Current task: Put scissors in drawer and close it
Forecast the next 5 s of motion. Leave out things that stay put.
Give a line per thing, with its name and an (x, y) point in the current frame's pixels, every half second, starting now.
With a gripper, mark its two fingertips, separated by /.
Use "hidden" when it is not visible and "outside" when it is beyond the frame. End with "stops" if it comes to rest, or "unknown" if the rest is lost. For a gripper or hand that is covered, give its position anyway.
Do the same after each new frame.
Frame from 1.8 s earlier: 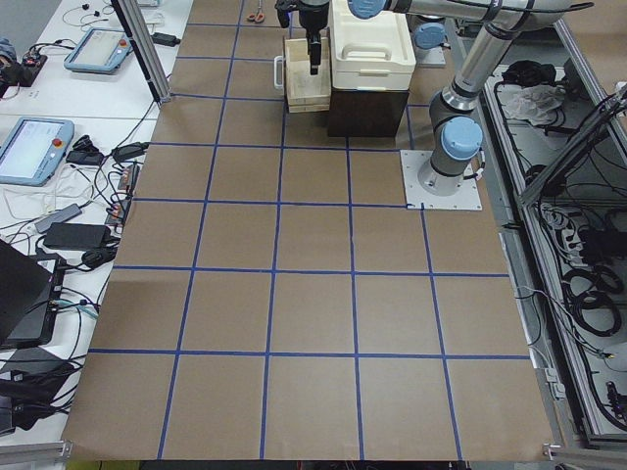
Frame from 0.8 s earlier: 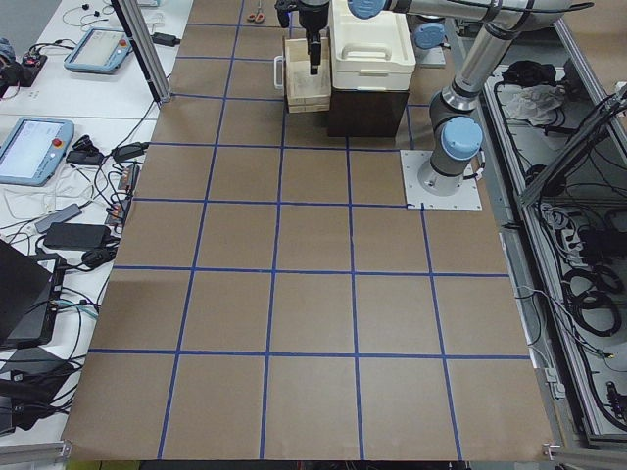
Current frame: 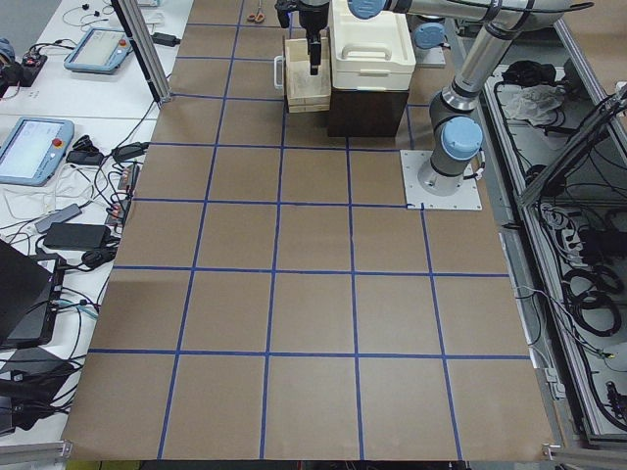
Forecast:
robot's right gripper: outside outside outside outside outside outside outside (270, 0)/outside (265, 3)/outside (266, 10)/(250, 7) (266, 9)/(251, 7)

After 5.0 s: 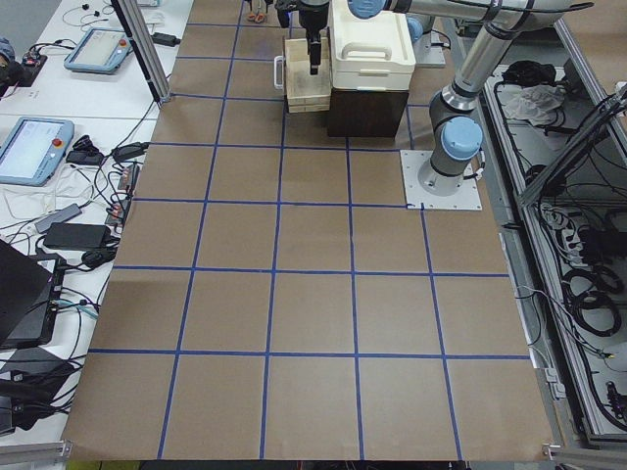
orange-handled scissors: (257, 15) (257, 15) (258, 15) (259, 15) (260, 15) hidden hidden hidden (283, 28) (289, 41) (295, 54)
robot's right gripper: (266, 10)/(251, 7) (268, 8)/(253, 6) (268, 9)/(254, 7) (269, 10)/(255, 9) (265, 7)/(260, 6) outside outside (274, 2)/(267, 1) (287, 24)/(280, 24) (298, 43)/(290, 43) (303, 54)/(296, 55)

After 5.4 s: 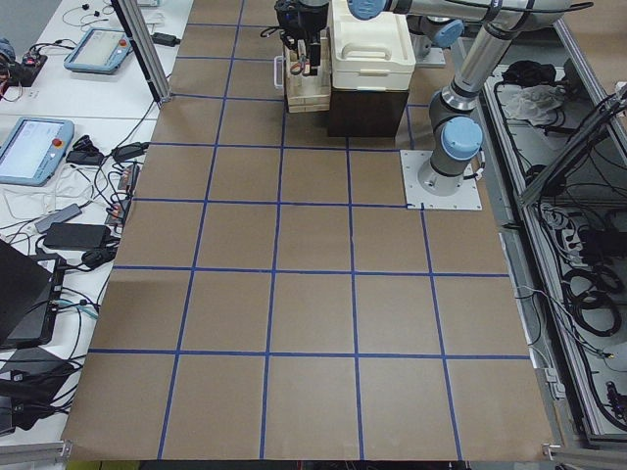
orange-handled scissors: (300, 64) (302, 71) (304, 78) stops
robot's left gripper: (313, 76)/(310, 58) (313, 76)/(310, 58) (313, 76)/(311, 58) (313, 76)/(311, 58) (313, 76)/(311, 58) (314, 77)/(311, 58) (311, 79)/(307, 61) (286, 80)/(282, 61) (260, 76)/(257, 58) (244, 79)/(242, 62) (242, 85)/(241, 69)
robot's right gripper: (306, 58)/(299, 59) (311, 64)/(303, 64) (312, 58)/(291, 59) (301, 35)/(280, 27) (287, 8)/outside (286, 5)/outside outside outside outside outside outside

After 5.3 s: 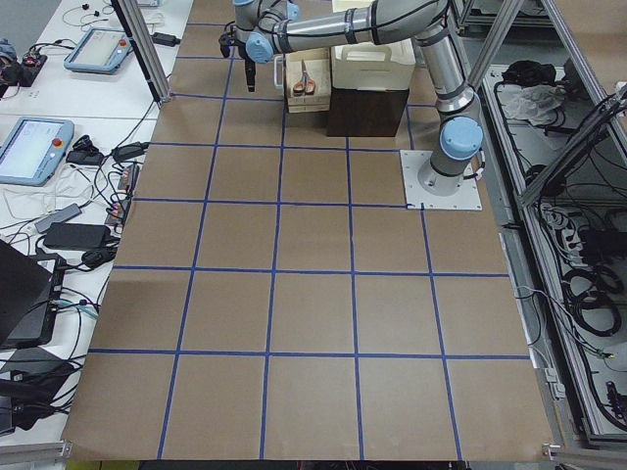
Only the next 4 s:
orange-handled scissors: (305, 81) (305, 81) (318, 81) hidden hidden hidden hidden hidden hidden
wooden drawer with white handle: (307, 74) (307, 74) (321, 74) (332, 73) (338, 73) (345, 73) stops
robot's left gripper: (251, 91)/(251, 75) (270, 90)/(270, 74) (288, 86)/(287, 71) (302, 87)/(301, 72) (312, 84)/(310, 68) (310, 84)/(309, 68) (281, 70)/(283, 54) (290, 48)/(292, 32) (301, 53)/(300, 36)

